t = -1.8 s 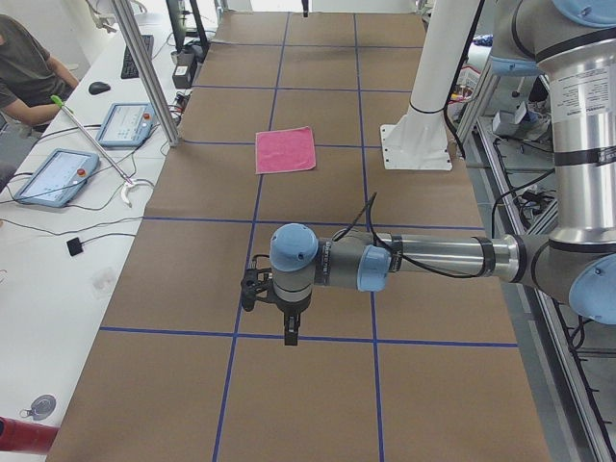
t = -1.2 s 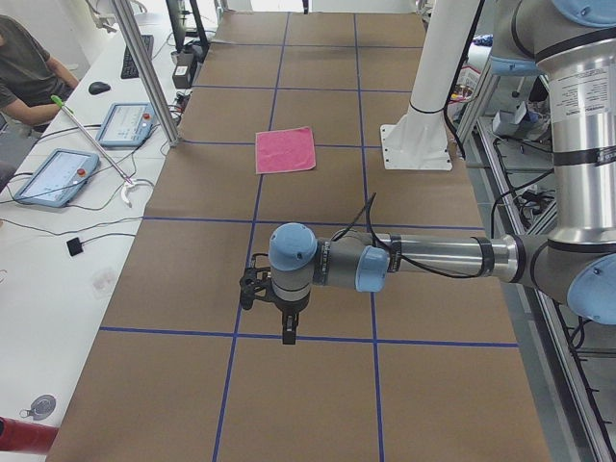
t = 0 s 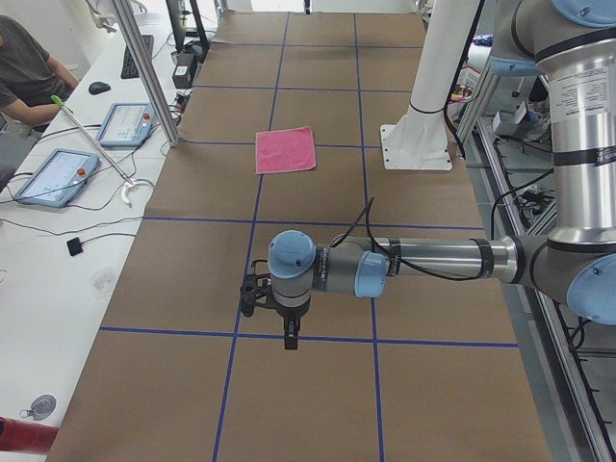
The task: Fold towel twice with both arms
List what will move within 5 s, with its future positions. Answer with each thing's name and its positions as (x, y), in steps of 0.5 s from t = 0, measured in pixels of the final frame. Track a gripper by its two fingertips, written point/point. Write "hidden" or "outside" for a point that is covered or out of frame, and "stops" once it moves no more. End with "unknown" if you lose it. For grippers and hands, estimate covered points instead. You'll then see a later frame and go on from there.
robot's left gripper: (291, 342)/(294, 307) (288, 339)/(291, 304) (289, 332)/(293, 297) (293, 315)/(294, 282) (293, 297)/(293, 266) (292, 290)/(293, 260) (292, 287)/(293, 258) (292, 287)/(294, 257) (291, 285)/(292, 255) stops
robot's right gripper: (310, 15)/(310, 8) (307, 15)/(306, 8) (300, 29)/(301, 23) (295, 57)/(301, 51) (299, 91)/(307, 84) (306, 111)/(315, 102) (303, 127)/(313, 118) (307, 131)/(314, 124) stops

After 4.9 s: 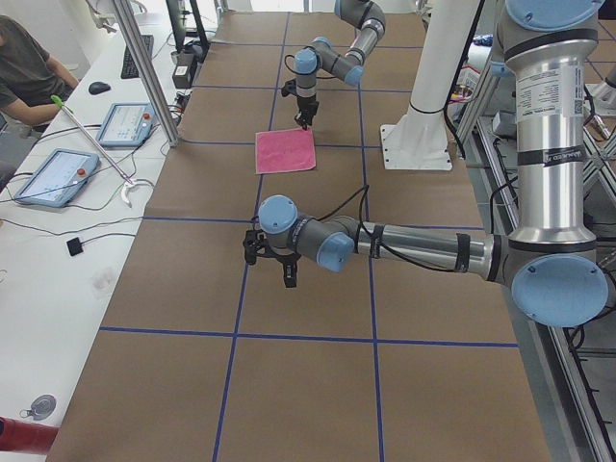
pink and grey towel: (285, 150) (286, 150) (286, 149) (287, 148) (290, 147) (294, 145) stops
robot's left gripper: (293, 281)/(293, 252) (293, 281)/(293, 252) (293, 281)/(293, 252) (290, 277)/(290, 248) (283, 256)/(281, 229) (285, 221)/(280, 197) (301, 184)/(293, 164) (323, 168)/(313, 150) (332, 166)/(324, 151) (330, 165)/(324, 153) (328, 167)/(323, 157)
robot's right gripper: (306, 129)/(310, 125) (307, 129)/(310, 126) (308, 128)/(309, 127) (310, 125)/(310, 125) (314, 121)/(314, 120) (320, 121)/(320, 121) stops

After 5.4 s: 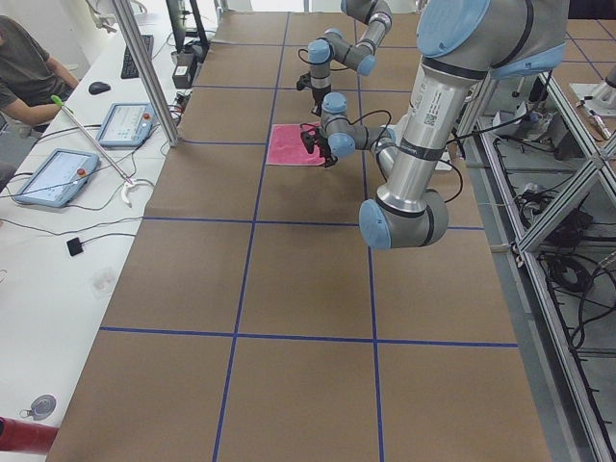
robot's left gripper: (327, 167)/(322, 157) (326, 166)/(323, 159) (325, 164)/(323, 161) (324, 158)/(324, 158) (326, 148)/(326, 148) (310, 142)/(310, 142) (296, 145)/(296, 145) (288, 147)/(288, 147) (281, 149)/(281, 149) (279, 150)/(279, 150) (281, 155)/(277, 148)
robot's right gripper: (324, 121)/(325, 121) (325, 121)/(325, 121) (325, 121)/(325, 121) (325, 121)/(325, 121) (327, 117)/(327, 117) (314, 110)/(314, 110) (295, 113)/(295, 113) (288, 116)/(288, 116) (284, 117)/(284, 117) (282, 118)/(282, 118) (275, 119)/(283, 115)

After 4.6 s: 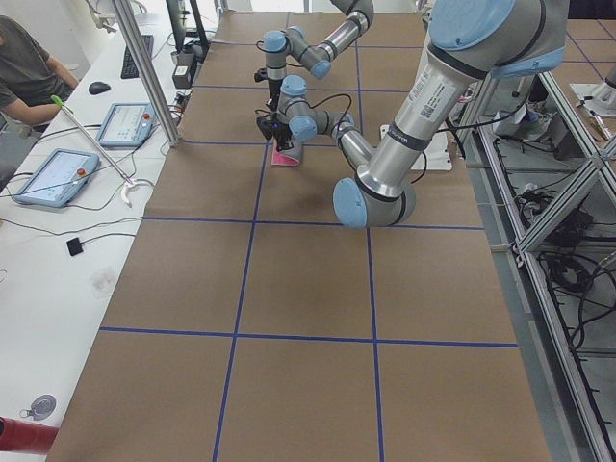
pink and grey towel: (287, 144) (287, 145) (287, 145) (287, 145) (287, 145) (287, 145) (287, 145) (287, 146) (288, 147) (294, 149) (304, 150)
robot's left gripper: (279, 150)/(279, 150) (281, 155)/(276, 147) (284, 156)/(274, 139) (288, 162)/(278, 144) (287, 162)/(277, 144) (288, 163)/(278, 145) (288, 163)/(278, 145) (289, 162)/(278, 144) (288, 161)/(278, 143) (287, 155)/(277, 136) (288, 153)/(277, 135)
robot's right gripper: (281, 119)/(282, 118) (274, 119)/(283, 114) (274, 115)/(289, 108) (284, 115)/(300, 110) (292, 124)/(304, 121) (295, 126)/(305, 124) (297, 127)/(305, 126) (299, 126)/(300, 126) (300, 126)/(301, 126) (313, 130)/(313, 130) (331, 137)/(331, 137)

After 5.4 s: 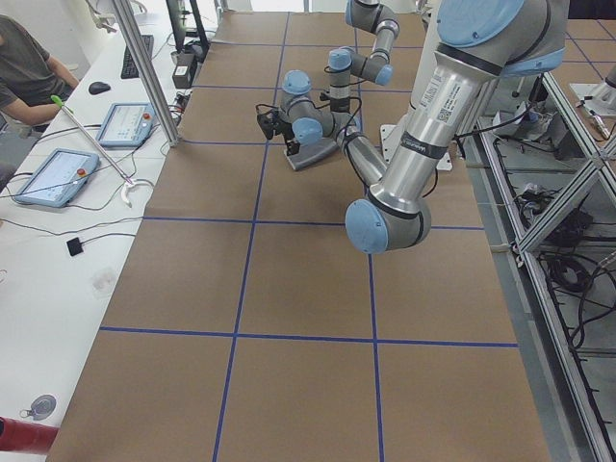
robot's left gripper: (288, 155)/(278, 136) (289, 157)/(278, 138) (291, 160)/(280, 142) (299, 161)/(291, 142) (306, 167)/(301, 148) (301, 171)/(297, 152) (300, 170)/(296, 155) (299, 168)/(295, 156) (298, 171)/(295, 158) stops
robot's right gripper: (340, 142)/(341, 142) (341, 144)/(348, 142) (322, 134)/(339, 129) (293, 113)/(310, 109) (284, 105)/(299, 100) stops

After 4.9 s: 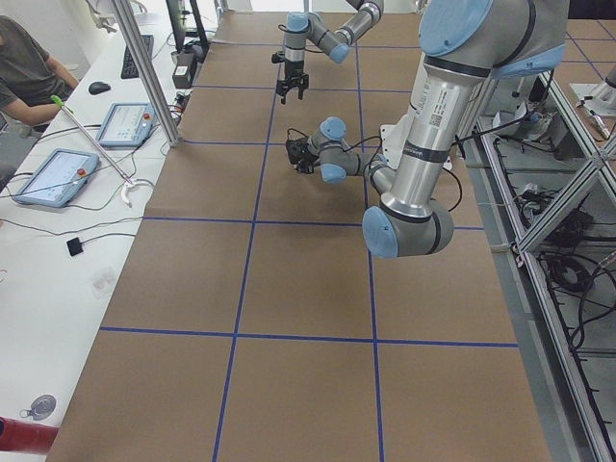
robot's left gripper: (298, 169)/(295, 162) (297, 170)/(295, 162) (296, 168)/(295, 165) (295, 164)/(295, 164) (286, 152)/(285, 152) (275, 147)/(273, 141) (283, 161)/(278, 140) (304, 173)/(298, 152) (323, 171)/(316, 151) (331, 169)/(326, 154) (333, 166)/(328, 153)
robot's right gripper: (284, 104)/(300, 99) (284, 103)/(300, 99) (284, 102)/(299, 98) (283, 100)/(299, 96) (283, 98)/(299, 94) (284, 96)/(299, 93) (284, 97)/(300, 93) (284, 96)/(300, 93) (281, 89)/(296, 85) (280, 83)/(294, 78) (280, 83)/(294, 78)

